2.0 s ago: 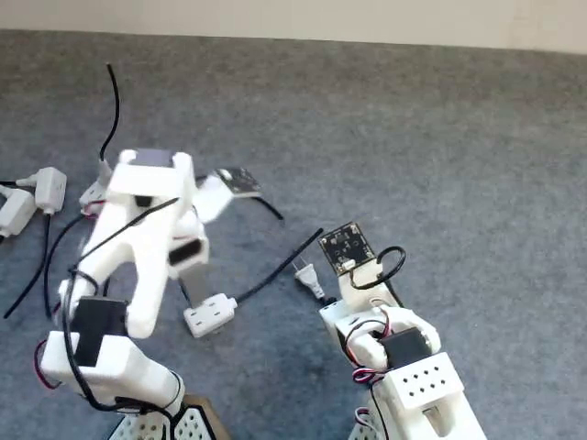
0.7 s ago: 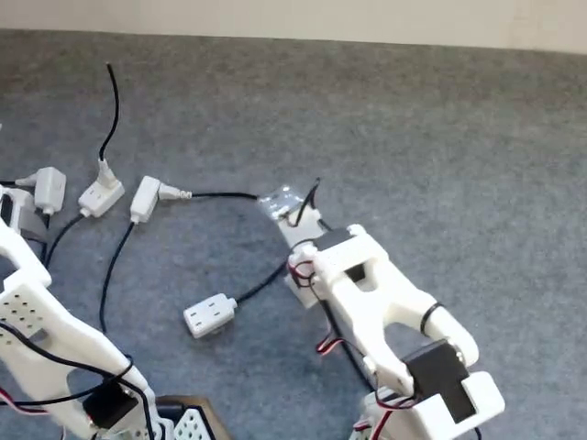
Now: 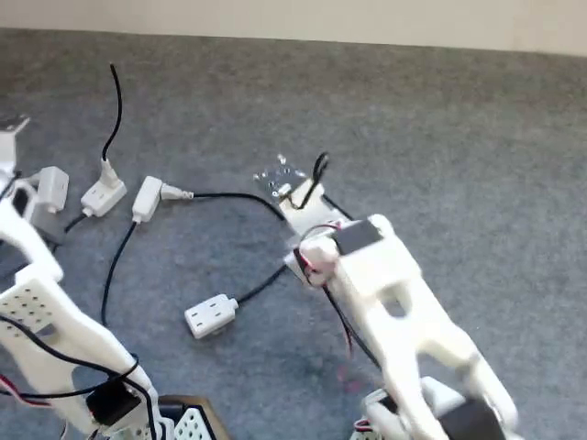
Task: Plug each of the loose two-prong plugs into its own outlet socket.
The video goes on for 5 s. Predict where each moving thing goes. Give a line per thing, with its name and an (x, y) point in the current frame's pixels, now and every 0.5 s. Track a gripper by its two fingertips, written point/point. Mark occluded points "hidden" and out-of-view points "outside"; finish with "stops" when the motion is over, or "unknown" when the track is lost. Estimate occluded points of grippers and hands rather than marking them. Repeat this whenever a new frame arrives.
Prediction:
white two-prong plug with black cord: (304, 270) (264, 274) (266, 280) (256, 285) (252, 288) (258, 286) (261, 284) (244, 282) (218, 293) (213, 300) (212, 301)
left gripper: (52, 245)/(63, 241) (99, 185)/(113, 189) (147, 195)/(169, 202) (175, 240)/(199, 249) (193, 268)/(218, 278) (193, 269)/(218, 280) (177, 258)/(206, 268) (94, 210)/(130, 217) (5, 223)/(19, 220) stops
right gripper: (299, 275)/(310, 267) (260, 279)/(270, 269) (261, 285)/(272, 276) (256, 293)/(266, 282) (255, 297)/(263, 285) (258, 295)/(267, 284) (258, 292)/(268, 281) (240, 288)/(250, 278) (214, 299)/(223, 289) (209, 305)/(218, 295) (209, 306)/(218, 296)

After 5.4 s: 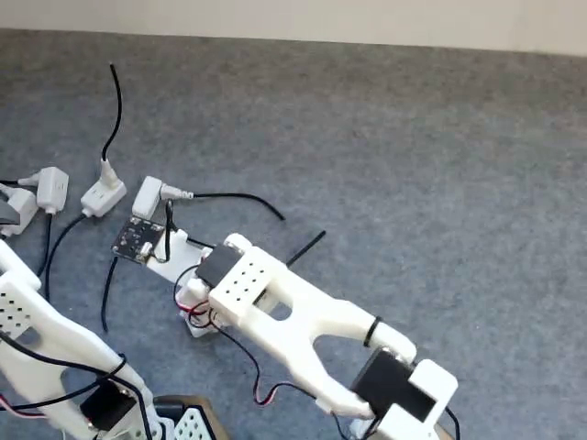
white two-prong plug with black cord: (212, 302) (209, 300) (212, 300) (213, 301) (214, 300) (216, 294) (172, 243) (141, 210) (161, 240) stops
white outlet socket with black cord: (210, 314) (207, 312) (210, 312) (211, 312) (212, 311) (216, 302) (172, 252) (138, 216) (144, 228) stops
joined white socket and plug with black cords: (152, 197) (152, 197) (152, 197) (152, 197) (152, 197) (152, 197) (152, 194) (152, 190) (151, 185) stops
left gripper: (6, 225)/(19, 222) (10, 229)/(22, 225) (21, 212)/(38, 203) (108, 268)/(122, 260) (196, 324)/(205, 324) (207, 301)/(216, 324) (164, 252)/(176, 274) (127, 215)/(142, 232) (116, 214)/(130, 216) (109, 188)/(125, 190) (135, 222)/(150, 225)
right gripper: (208, 307)/(217, 297) (206, 305)/(216, 295) (207, 307)/(223, 291) (285, 270)/(307, 259) (362, 243)/(387, 238) (358, 281)/(377, 275) (358, 281)/(377, 274) (358, 280)/(377, 274) (358, 280)/(377, 274) (361, 279)/(379, 274) (370, 275)/(387, 272)

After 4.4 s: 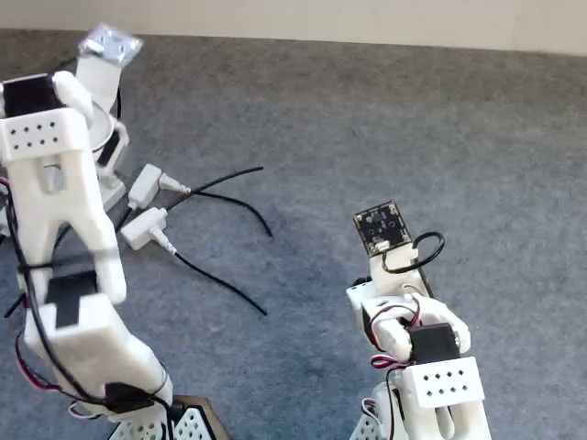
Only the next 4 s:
left gripper: (104, 181)/(120, 183) (130, 215)/(145, 218) (156, 249)/(169, 253) (167, 269)/(178, 272) stops
right gripper: (359, 280)/(377, 274) (368, 276)/(385, 273) (378, 272)/(394, 271) (391, 278)/(405, 278) (396, 297)/(410, 296) (394, 306)/(410, 305) stops

